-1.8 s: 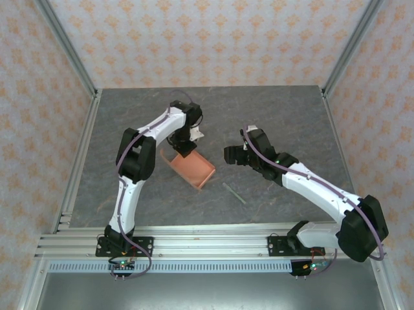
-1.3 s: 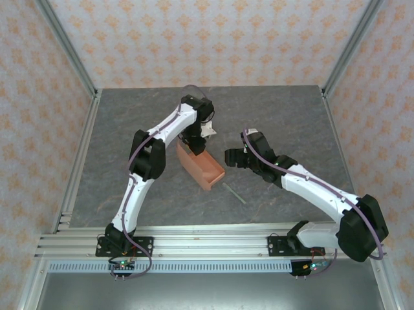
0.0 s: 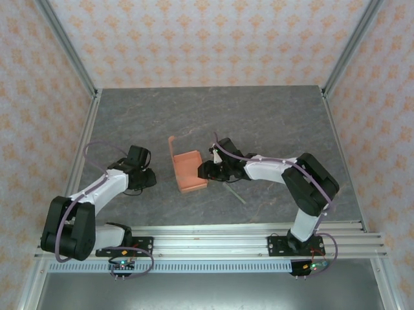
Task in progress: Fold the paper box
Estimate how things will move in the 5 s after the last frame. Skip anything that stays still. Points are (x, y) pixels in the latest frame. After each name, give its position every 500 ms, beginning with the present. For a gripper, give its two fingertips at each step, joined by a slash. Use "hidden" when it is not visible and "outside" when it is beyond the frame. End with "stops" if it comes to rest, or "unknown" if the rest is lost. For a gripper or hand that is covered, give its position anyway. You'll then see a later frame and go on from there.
salmon-pink paper box: (188, 170) (189, 164) (191, 158) (192, 153) (192, 152) (192, 152) (194, 150) (199, 147) (202, 144) (205, 142) (209, 139)
robot's left gripper: (146, 182)/(151, 180) (165, 172)/(168, 170) (178, 157)/(181, 156) (182, 132)/(187, 130) (168, 128)/(175, 126) (164, 130)/(170, 128) (162, 132)/(169, 130) (162, 132)/(168, 130) (161, 135)/(167, 133) (160, 141)/(167, 139) (159, 142)/(167, 140)
robot's right gripper: (199, 175)/(207, 176) (197, 171)/(205, 173) (198, 169)/(206, 171) (216, 152)/(228, 151) (210, 157)/(218, 154) (208, 154)/(213, 152) (212, 153)/(215, 152) (218, 151)/(219, 151) (222, 151)/(225, 150) (217, 148)/(228, 147) (219, 149)/(231, 148)

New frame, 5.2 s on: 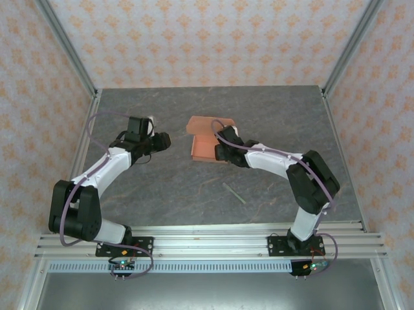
thin grey-green stick: (235, 193) (235, 193) (234, 194) (225, 181) (216, 166) (216, 160) (216, 154) stops
robot's left gripper: (160, 142)/(168, 140) (157, 146)/(167, 143) (157, 148)/(167, 145) (156, 148)/(166, 145) (154, 153)/(164, 150) (149, 152)/(160, 150) (148, 153)/(160, 150) (147, 144)/(163, 138) (165, 128)/(181, 132) (177, 124)/(190, 132) (185, 120)/(196, 129)
robot's right gripper: (220, 151)/(233, 150) (222, 174)/(235, 171) (230, 195)/(237, 193) (231, 190)/(232, 189) (209, 148)/(211, 147) (209, 149)/(209, 148) (213, 150)/(214, 146) (217, 139)/(226, 131) (239, 132)/(254, 127) (232, 133)/(243, 127) (230, 132)/(237, 128)

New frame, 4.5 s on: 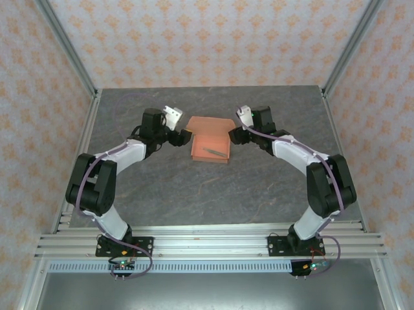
salmon-pink paper box: (212, 139) (211, 138) (211, 136) (210, 135) (209, 134) (210, 137) (209, 141) (209, 145) (210, 148) stops
robot's left gripper: (177, 124)/(190, 132) (185, 120)/(195, 129) (189, 125)/(192, 128) (190, 126)/(191, 126) (191, 128)/(191, 128) (190, 133)/(190, 133) (190, 137)/(190, 137) (189, 142)/(189, 142) (190, 145)/(190, 145) stops
robot's right gripper: (232, 133)/(243, 127) (230, 132)/(237, 128) (231, 128)/(234, 127) (228, 126)/(229, 126) (228, 125)/(228, 125) (227, 127)/(227, 127) (226, 130)/(226, 130) (226, 135)/(226, 135) (227, 138)/(227, 138) stops

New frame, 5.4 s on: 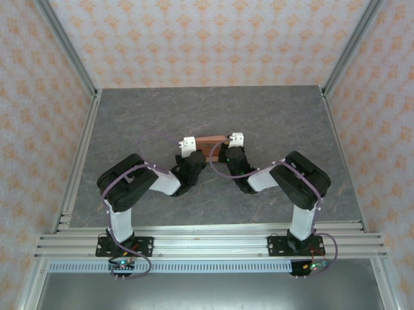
salmon-pink paper box: (210, 149) (210, 150) (207, 148) (204, 146) (202, 145) (201, 144) (200, 143) (200, 143) (202, 143) stops
robot's left gripper: (189, 145)/(189, 145) (188, 145)/(188, 145) (183, 145)/(183, 145) (182, 145)/(182, 145) (182, 145)/(182, 145) (178, 147)/(183, 146) (172, 154)/(182, 153) (165, 155)/(179, 154) (169, 139)/(181, 136) (179, 145)/(186, 143) (175, 146)/(185, 144)
robot's right gripper: (226, 142)/(227, 142) (224, 144)/(233, 144) (224, 146)/(236, 147) (223, 131)/(237, 132) (212, 125)/(224, 129) (214, 136)/(225, 139) (213, 137)/(224, 141) (213, 142)/(224, 144) (214, 144)/(224, 146) (217, 143)/(225, 145) (218, 139)/(228, 139)

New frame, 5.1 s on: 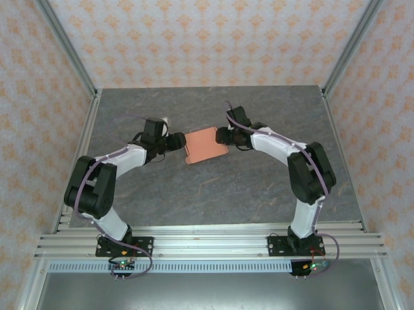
salmon-pink paper box: (205, 145) (207, 145) (209, 146) (209, 146) (209, 146) (208, 145) (209, 144) (210, 143) (211, 144) (212, 144) (215, 144)
robot's left gripper: (173, 142)/(184, 140) (184, 128)/(195, 127) (189, 142)/(199, 141) (191, 135)/(200, 134) (192, 137)/(200, 137) (194, 139)/(198, 138) (195, 139)/(199, 138) (198, 141)/(201, 139) (200, 142)/(203, 140) stops
robot's right gripper: (220, 137)/(230, 138) (216, 163)/(227, 163) (218, 160)/(229, 161) (219, 149)/(227, 153) (218, 150)/(223, 154) (220, 150)/(220, 150) (220, 148)/(220, 148) (221, 145)/(221, 145) (223, 144)/(223, 144) stops

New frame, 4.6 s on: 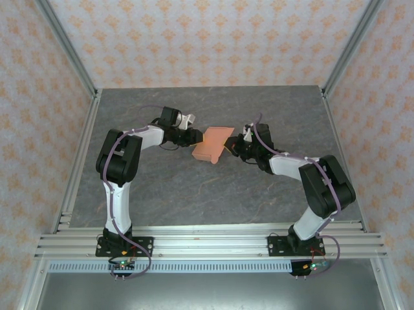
salmon-pink paper box: (212, 144) (215, 144) (218, 143) (218, 143) (219, 143) (218, 143) (218, 143) (217, 143) (214, 150) (210, 157) (209, 161)
robot's left gripper: (201, 142)/(205, 141) (203, 142)/(206, 140) (208, 147)/(212, 146) (193, 145)/(202, 144) (200, 154)/(215, 164) (208, 144)/(220, 152) (212, 146)/(219, 151) (207, 146)/(213, 150) (203, 141)/(207, 148) (198, 152)/(198, 160) (198, 155)/(197, 163)
robot's right gripper: (223, 144)/(223, 144) (223, 140)/(223, 140) (220, 138)/(220, 138) (220, 137)/(220, 137) (220, 137)/(220, 137) (220, 137)/(220, 137) (221, 137)/(221, 137) (226, 131)/(232, 134) (242, 135)/(251, 132) (238, 158)/(245, 154) (235, 161)/(241, 155)

